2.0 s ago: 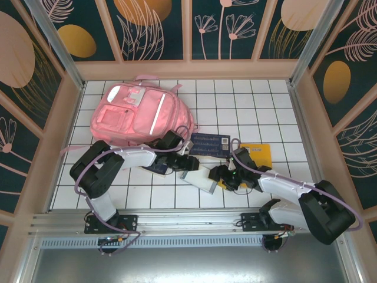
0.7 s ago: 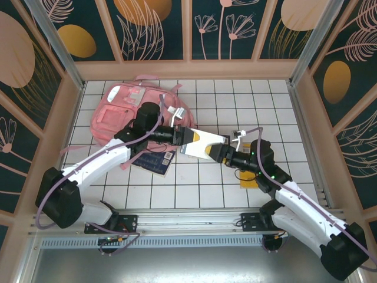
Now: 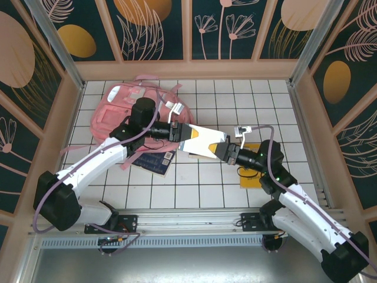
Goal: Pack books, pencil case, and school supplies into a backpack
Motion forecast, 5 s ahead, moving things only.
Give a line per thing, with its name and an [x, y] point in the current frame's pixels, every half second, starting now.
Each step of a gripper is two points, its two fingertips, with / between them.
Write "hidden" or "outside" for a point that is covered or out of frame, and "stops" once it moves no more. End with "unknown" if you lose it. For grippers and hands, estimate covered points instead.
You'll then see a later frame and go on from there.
small white notebook with grey edges: [204, 141] [207, 140] [215, 141] [218, 142] [216, 144] [215, 145] [205, 137] [185, 122] hidden hidden hidden
left gripper: [199, 134]/[197, 136] [193, 125]/[190, 129] [174, 115]/[171, 120] [168, 113]/[165, 119] [167, 114]/[164, 119] [164, 116]/[162, 119] [157, 107]/[156, 109] [150, 102]/[149, 105] [148, 103]/[147, 106] [145, 103]/[144, 106] [145, 102]/[144, 105]
right gripper: [208, 147]/[210, 149] [212, 146]/[214, 148] [218, 146]/[220, 148] [221, 147]/[222, 150] [220, 149]/[221, 152] [218, 150]/[220, 153] [208, 141]/[210, 143] [187, 124]/[189, 126] [163, 118]/[164, 121] [154, 119]/[156, 123] [173, 125]/[175, 130]

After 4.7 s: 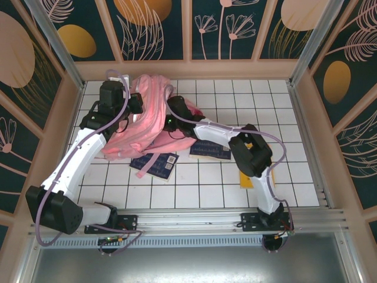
yellow book: [256, 166] [256, 166] [256, 166] [256, 166] [241, 164] [232, 163] [231, 163] stops
navy blue book: [210, 147] [210, 147] [210, 147] [210, 147] [205, 144] [202, 143] stops
left gripper: [144, 103]/[143, 106] [145, 101]/[144, 105] [147, 98]/[145, 105] [148, 96]/[145, 104] [185, 112]/[181, 119] [212, 146]/[206, 151] [216, 162]/[211, 165] [216, 164]/[212, 167] [216, 167]/[213, 169] stops
right gripper: [153, 119]/[154, 124] [187, 129]/[189, 135] [221, 140]/[224, 146] [254, 150]/[259, 157] [238, 156]/[244, 163] [233, 160]/[241, 169] [234, 162]/[244, 172] stops

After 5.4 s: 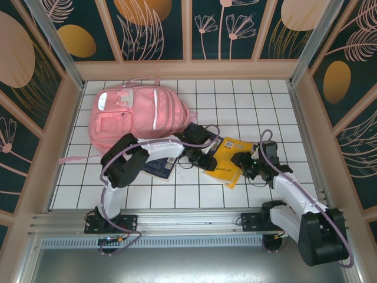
yellow book: [229, 161] [229, 154] [229, 138] [221, 125] [215, 123] [208, 113] [197, 92] [194, 91] [194, 92] [204, 103] [221, 120]
left gripper: [216, 167]/[213, 169] [217, 160]/[212, 163] [219, 142]/[211, 147] [215, 131]/[210, 135] [212, 127]/[210, 129] [206, 118]/[204, 121] [196, 99]/[194, 102] [193, 97]/[192, 100] [193, 96]/[190, 101] [183, 98]/[180, 105] [164, 104]/[160, 111]
right gripper: [230, 159]/[240, 169] [233, 156]/[237, 160] [233, 142]/[235, 145] [226, 132]/[228, 134] [221, 130]/[225, 134] [217, 127]/[222, 134] [210, 122]/[214, 130] [203, 105]/[206, 113] [199, 101]/[202, 107] [208, 112]/[209, 115] [221, 127]/[223, 130]

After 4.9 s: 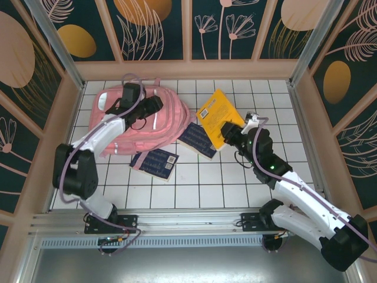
pink backpack: [140, 119] [140, 119] [140, 119] [149, 118] [158, 121] [159, 121] [159, 120] [159, 120] [152, 120] [146, 120] [143, 120]
yellow book: [221, 119] [223, 122] [223, 125] [219, 114] [194, 120] hidden hidden hidden hidden hidden hidden
navy blue book: [154, 163] [154, 163] [154, 163] [156, 165] [159, 169] [160, 171] stops
left gripper: [163, 103]/[160, 110] [167, 108]/[163, 114] [161, 107]/[160, 109] [151, 98]/[150, 100] [157, 98]/[156, 101] [156, 99]/[154, 101] [151, 98]/[150, 101] [147, 98]/[145, 100] [146, 103]/[144, 107] [145, 107]/[142, 114] [147, 137]/[141, 147]
right gripper: [221, 127]/[223, 129] [224, 129]/[226, 131] [223, 131]/[225, 133] [224, 116]/[225, 118] [198, 117]/[200, 119] [189, 113]/[191, 117] [185, 106]/[188, 112] [181, 100]/[185, 108] [177, 123]/[181, 130] [173, 147]/[177, 152] [166, 159]/[171, 162]

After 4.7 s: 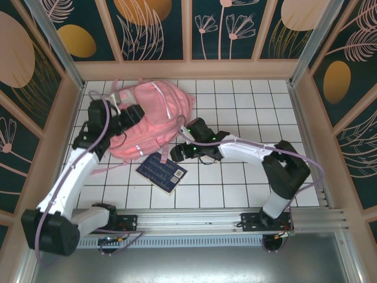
navy blue book: [161, 173] [161, 173] [162, 173] [163, 175] [164, 173] [173, 157] [172, 147] [171, 136] [171, 120] [179, 114] [187, 109]
left gripper: [145, 109]/[141, 117] [148, 155]/[141, 168] [151, 167]/[142, 180] [153, 169]/[143, 183] [154, 165]/[145, 178] [159, 149]/[152, 159] [166, 138]/[163, 141] [162, 129]/[160, 131] [155, 113]/[153, 117] [156, 106]/[154, 112] [157, 98]/[154, 107]
right gripper: [171, 156]/[176, 160] [163, 160]/[168, 164] [161, 163]/[166, 167] [159, 167]/[166, 170] [162, 168]/[165, 170] [172, 153]/[174, 156] [173, 144]/[176, 147] [181, 141]/[189, 140] [190, 132]/[202, 128] [193, 124]/[200, 123] [195, 116]/[198, 118]

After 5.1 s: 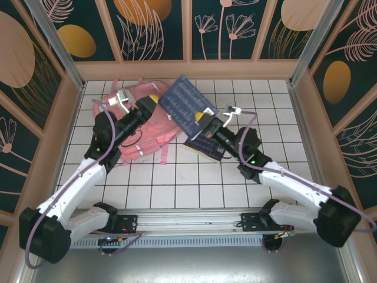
pink backpack: [143, 120] [143, 120] [143, 120] [146, 119] [159, 117] [175, 125] [182, 135] [186, 141] [185, 141] [183, 138] [161, 122]
navy blue book: [188, 108] [204, 114] [219, 120] [233, 124] [237, 118] [234, 107] [219, 125] [210, 136] hidden [180, 147] hidden
left gripper: [157, 97]/[154, 106] [161, 96]/[158, 105] [165, 96]/[161, 103] [167, 94]/[164, 99] [164, 89]/[163, 91] [165, 99]/[163, 101] [171, 107]/[170, 109] [176, 112]/[174, 114] [176, 111]/[175, 113] [170, 108]/[169, 110] [147, 96]/[146, 99]
right gripper: [196, 114]/[197, 117] [209, 120]/[210, 123] [222, 126]/[223, 128] [233, 130]/[235, 132] [237, 123]/[239, 125] [237, 111]/[239, 113] [224, 124]/[226, 126] [210, 131]/[212, 135] [193, 130]/[196, 135] [189, 123]/[192, 129] [214, 116]/[219, 123]

